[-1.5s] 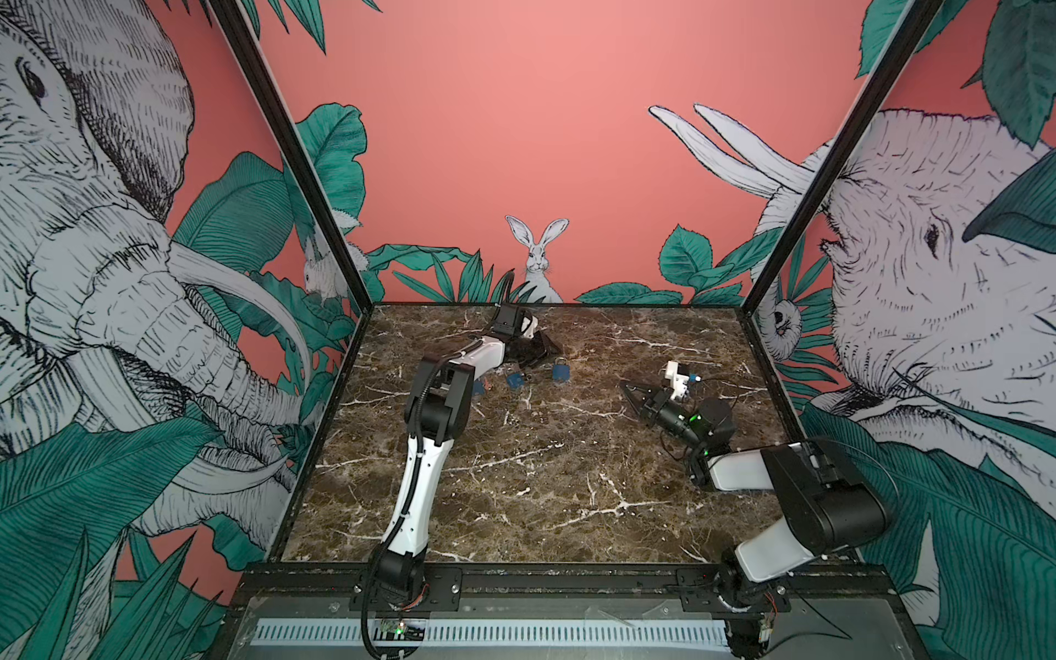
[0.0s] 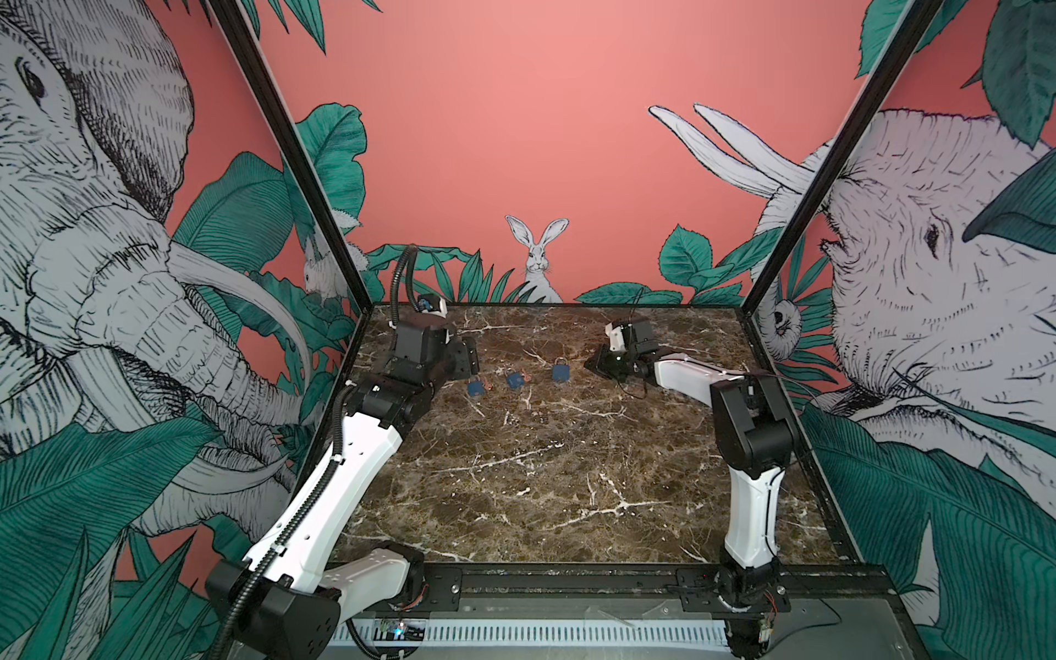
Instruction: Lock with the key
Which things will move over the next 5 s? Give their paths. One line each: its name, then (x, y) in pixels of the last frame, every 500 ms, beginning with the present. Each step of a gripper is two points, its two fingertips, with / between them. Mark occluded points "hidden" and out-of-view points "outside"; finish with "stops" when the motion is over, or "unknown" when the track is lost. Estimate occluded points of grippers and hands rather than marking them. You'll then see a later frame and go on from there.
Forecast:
robot's left gripper: (439, 348)/(472, 343) (425, 367)/(467, 361) (424, 369)/(469, 361) (422, 372)/(467, 363) (421, 374)/(466, 365) (416, 375)/(462, 366) (419, 378)/(464, 369) (422, 382)/(466, 372) stops
robot's right gripper: (585, 364)/(585, 364) (575, 370)/(575, 370) (576, 370)/(577, 370) (571, 366)/(577, 369) (572, 365)/(588, 371) (613, 357)/(646, 367) (650, 377)/(686, 386) (653, 380)/(686, 389) (655, 382)/(679, 387) (658, 382)/(674, 386) (658, 382)/(668, 385)

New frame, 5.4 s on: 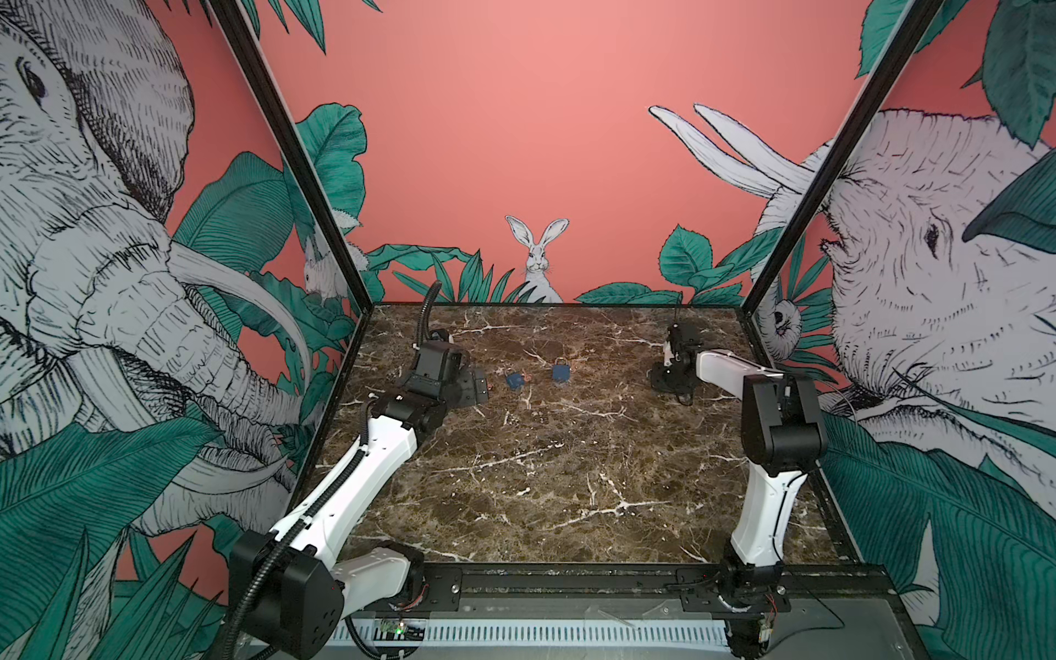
robot's left gripper: (438, 386)/(480, 379) (458, 383)/(498, 380) (496, 394)/(523, 390) (516, 391)/(537, 383) (530, 394)/(543, 388) (539, 397)/(548, 392) stops
robot's right gripper: (653, 384)/(662, 386) (637, 395)/(645, 396) (599, 400)/(607, 399) (559, 419)/(567, 416) (555, 416)/(562, 412) (551, 409)/(558, 405) (550, 409)/(557, 405) (550, 409)/(557, 405) (549, 409)/(557, 405) (546, 409)/(561, 401) (558, 424)/(571, 412)

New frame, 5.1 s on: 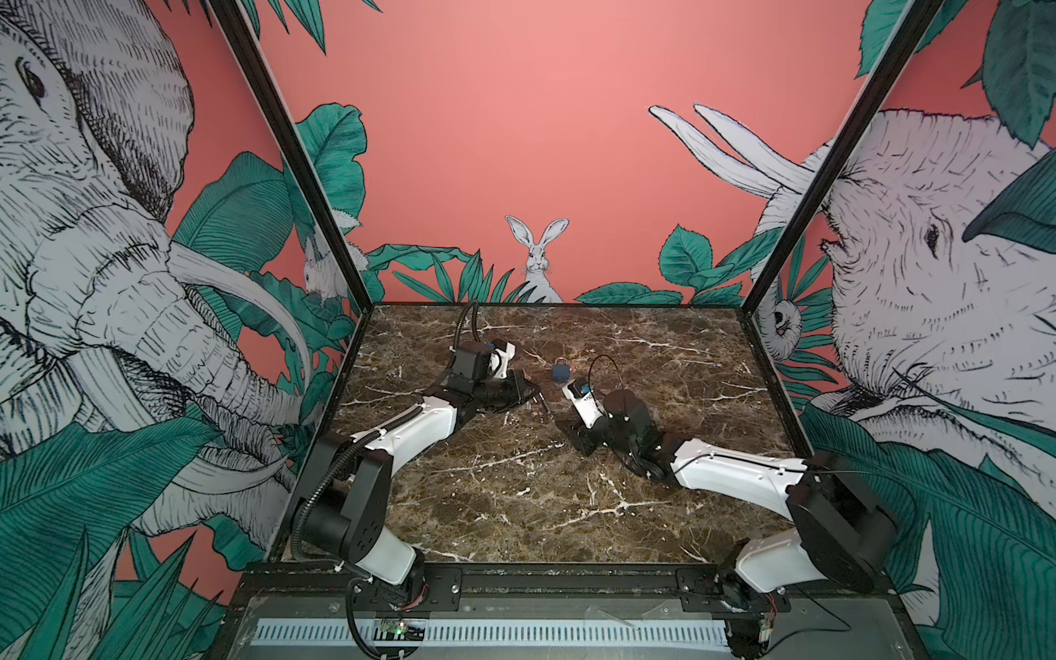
small black padlock: (543, 401) (541, 399) (541, 398) (541, 397) (542, 395) (545, 388) (549, 381) (549, 375) stops
robot's left gripper: (540, 390)/(540, 390) (540, 388)/(540, 387) (540, 388)/(540, 388) (540, 388)/(540, 388) (540, 388)/(540, 388) (540, 388)/(540, 388) (547, 374)/(547, 374) (551, 365)/(551, 365) stops
robot's right gripper: (555, 422)/(569, 410) (543, 415)/(555, 404) (543, 410)/(554, 402) (542, 408)/(550, 401) (541, 407)/(548, 401) (542, 406)/(545, 404) (551, 395)/(553, 394) (555, 387)/(555, 388) (560, 378)/(560, 379) stops

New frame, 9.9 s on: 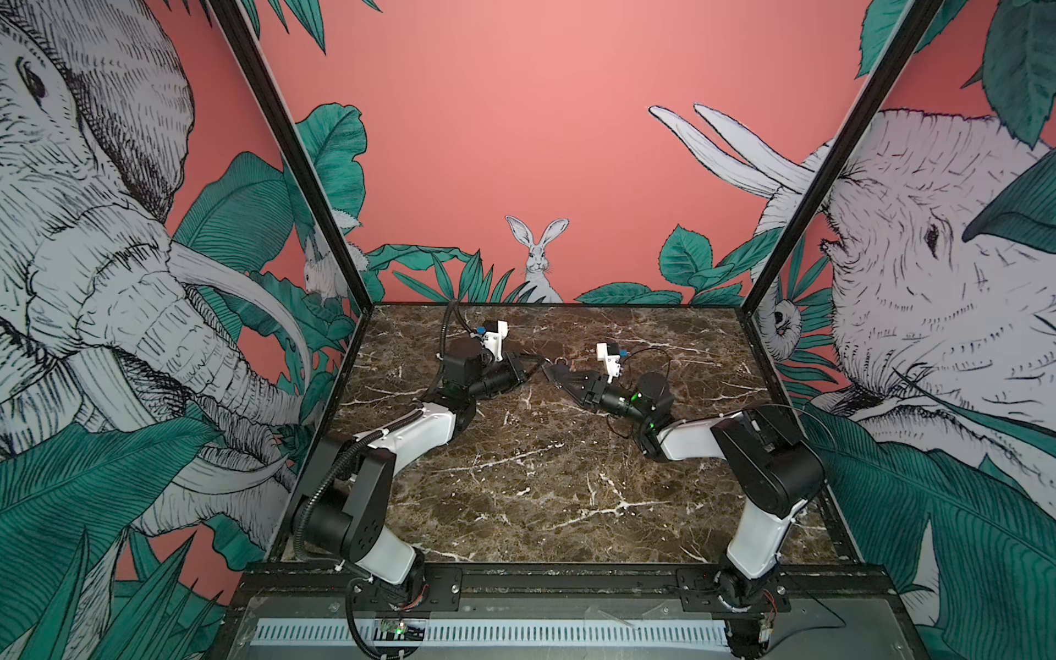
small black padlock: (549, 368) (551, 368) (551, 367) (550, 366) (549, 366) (549, 366) (547, 366) (537, 360) (528, 354) (538, 357) (568, 361)
robot's left gripper: (544, 359)/(544, 359) (542, 356)/(542, 356) (542, 355)/(542, 355) (542, 355)/(542, 355) (541, 356)/(541, 356) (539, 354)/(539, 354) (537, 354)/(537, 354) (517, 343)/(517, 343) (518, 346)/(518, 346) (529, 344)/(529, 344) (578, 347)/(578, 347)
robot's right gripper: (558, 376)/(558, 381) (557, 379)/(557, 384) (554, 382)/(555, 386) (554, 377)/(554, 380) (554, 378)/(554, 378) (554, 376)/(554, 376) (554, 376)/(554, 377) (557, 381)/(557, 381) (575, 379)/(575, 379) (602, 375)/(602, 375) (630, 365)/(630, 365)

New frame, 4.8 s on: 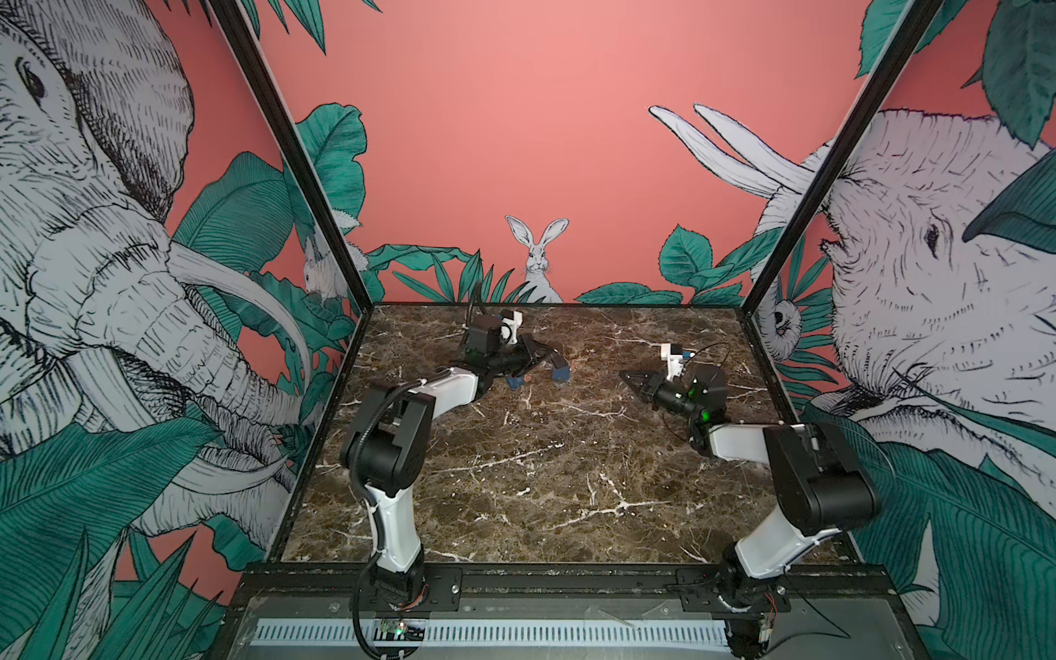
small black padlock: (558, 361) (579, 361) (600, 361) (606, 372) stops
robot's left gripper: (554, 349)/(554, 349) (594, 350)/(594, 350) (601, 350)/(601, 350) (606, 361)/(606, 361) (605, 361)/(605, 361) (603, 361)/(606, 360) (601, 360)/(609, 357) (593, 354)/(615, 344) (587, 334)/(612, 325) (561, 309)/(592, 304) (501, 340)/(537, 335)
robot's right gripper: (620, 373)/(620, 374) (636, 379)/(636, 379) (637, 387)/(637, 387) (644, 390)/(644, 391) (644, 396)/(644, 396) (643, 399)/(644, 399) (643, 403)/(643, 403) (645, 401)/(646, 401) (656, 375)/(656, 375) (659, 355)/(660, 355) (654, 340)/(655, 340)

